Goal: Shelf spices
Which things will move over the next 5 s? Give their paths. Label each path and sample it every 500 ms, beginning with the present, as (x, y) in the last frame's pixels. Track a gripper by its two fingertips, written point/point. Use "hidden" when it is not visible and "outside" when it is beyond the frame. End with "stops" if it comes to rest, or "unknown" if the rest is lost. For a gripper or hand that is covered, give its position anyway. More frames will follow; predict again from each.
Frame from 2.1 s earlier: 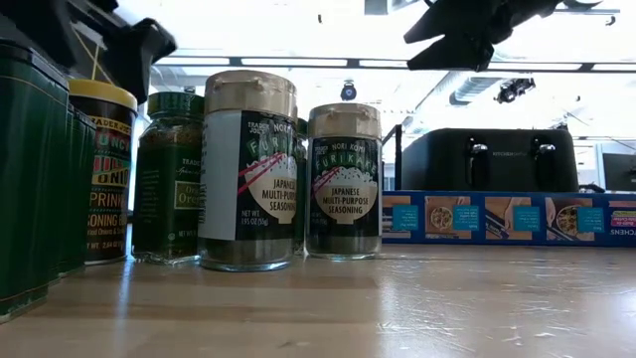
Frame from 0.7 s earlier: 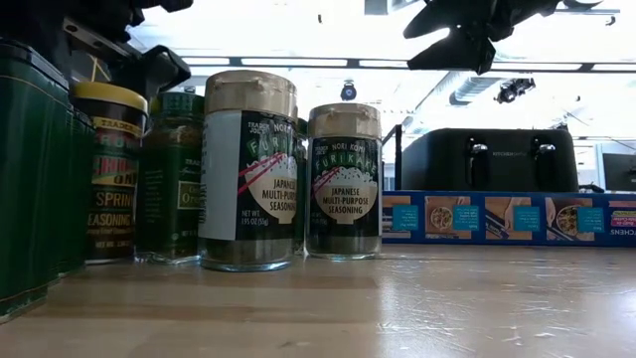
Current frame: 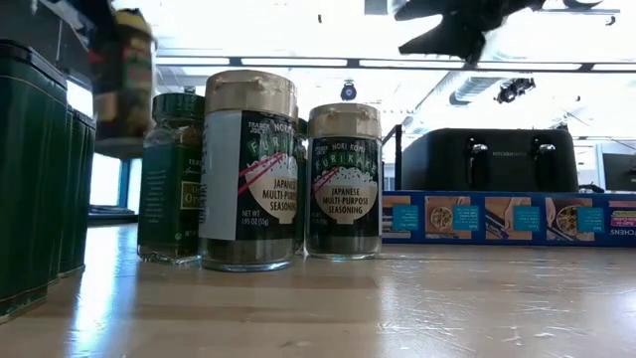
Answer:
yellow-lidded seasoning jar: (122, 85) (175, 75) (252, 112) hidden hidden hidden hidden hidden hidden hidden hidden
robot's left gripper: (144, 69)/(122, 35) (178, 62)/(163, 42) (269, 77)/(265, 67) (317, 120)/(315, 119) (322, 137)/(320, 139) (317, 139)/(316, 144) (302, 116)/(302, 121) (246, 95)/(249, 94) (207, 103)/(211, 101) (211, 97)/(208, 92) (203, 105)/(190, 100)
robot's right gripper: (393, 21)/(397, 50) (398, 43)/(403, 70) (398, 42)/(404, 68) (401, 48)/(408, 75) (402, 50)/(409, 77) (402, 51)/(409, 78) (404, 50)/(410, 77) (411, 49)/(415, 75) (404, 36)/(408, 63) stops

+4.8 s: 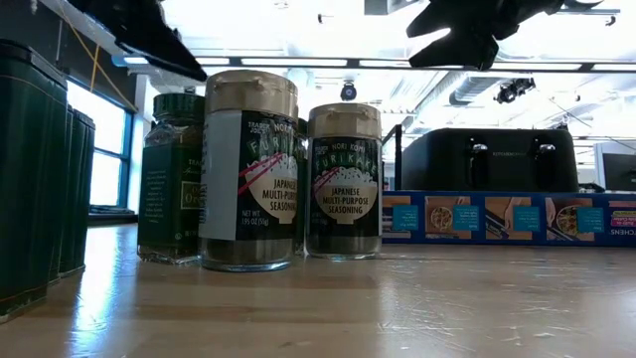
robot's left gripper: (207, 79)/(201, 71) (194, 152)/(175, 144) (229, 174)/(207, 175) (270, 147)/(252, 148) (277, 156)/(263, 160) (265, 128)/(253, 129) (260, 147)/(239, 152) (274, 176)/(250, 180) (274, 179)/(264, 177) (261, 151)/(261, 149) (259, 140)/(273, 137)

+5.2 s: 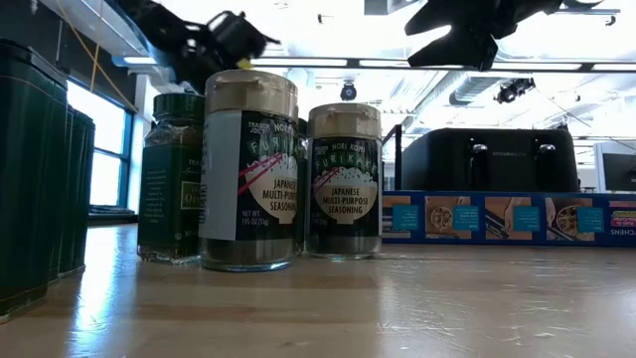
robot's left gripper: (269, 156)/(285, 154) (273, 173)/(291, 170) (268, 158)/(289, 152) (231, 170)/(248, 171) (264, 190)/(276, 186) (286, 163)/(297, 158) (256, 183)/(265, 182) (272, 183)/(276, 182) (283, 175)/(288, 174) (291, 162)/(295, 159) (264, 174)/(268, 173)

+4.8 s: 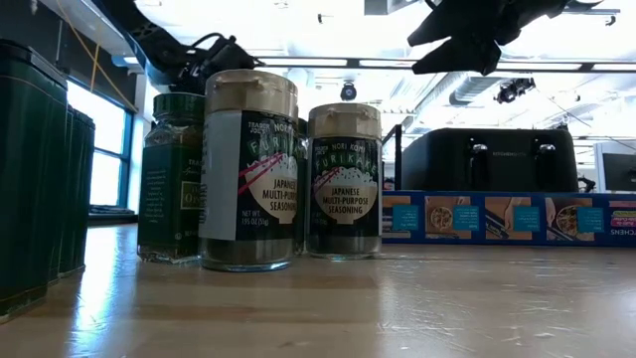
robot's left gripper: (273, 168)/(278, 166) (272, 171)/(273, 171) (288, 174)/(288, 174) (273, 130)/(273, 130) (239, 75)/(239, 75) (217, 88)/(217, 88) (216, 88)/(216, 88) (215, 87)/(215, 87) (202, 82)/(202, 82) (200, 78)/(200, 78) (188, 111)/(188, 111)
robot's right gripper: (408, 45)/(411, 71) (408, 46)/(411, 71) (408, 45)/(411, 71) (405, 46)/(410, 73) (334, 74)/(316, 86) (308, 142)/(287, 149) (286, 160)/(278, 163) (263, 118)/(273, 127) (274, 142)/(274, 148) (240, 170)/(243, 173) (295, 137)/(291, 137)

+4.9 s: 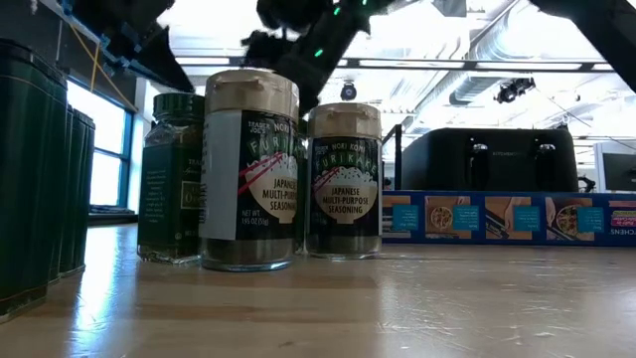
robot's left gripper: (193, 93)/(193, 92) (200, 175)/(200, 175) (260, 185)/(260, 185) (283, 116)/(285, 111) (286, 135)/(276, 128) (299, 163)/(291, 162) (294, 167)/(293, 165) (280, 126)/(288, 123) (284, 151)/(295, 149) (287, 155)/(299, 154) (285, 155)/(298, 153)
robot's right gripper: (262, 144)/(262, 146) (401, 81)/(394, 83) (437, 59)/(437, 67) (436, 67)/(436, 75) (436, 66)/(436, 74) stops

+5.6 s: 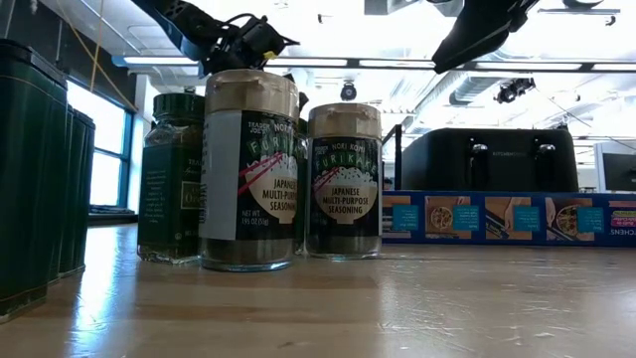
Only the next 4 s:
green oregano jar: (176, 179) (176, 179) (176, 179) (181, 179) (187, 181) (175, 185) (156, 189) stops
furikake seasoning jar: (248, 171) (248, 171) (248, 171) (251, 171) (259, 170) stops
robot's left gripper: (291, 150)/(306, 147) (266, 103)/(278, 96) (212, 90)/(198, 66) (194, 99)/(174, 61) (214, 122)/(200, 108) (185, 99)/(175, 97) (135, 122)/(118, 113) (141, 162)/(124, 161) (179, 145)/(171, 145)
robot's right gripper: (433, 64)/(434, 73) (423, 59)/(426, 70) (416, 67)/(417, 77) (410, 56)/(410, 68) stops

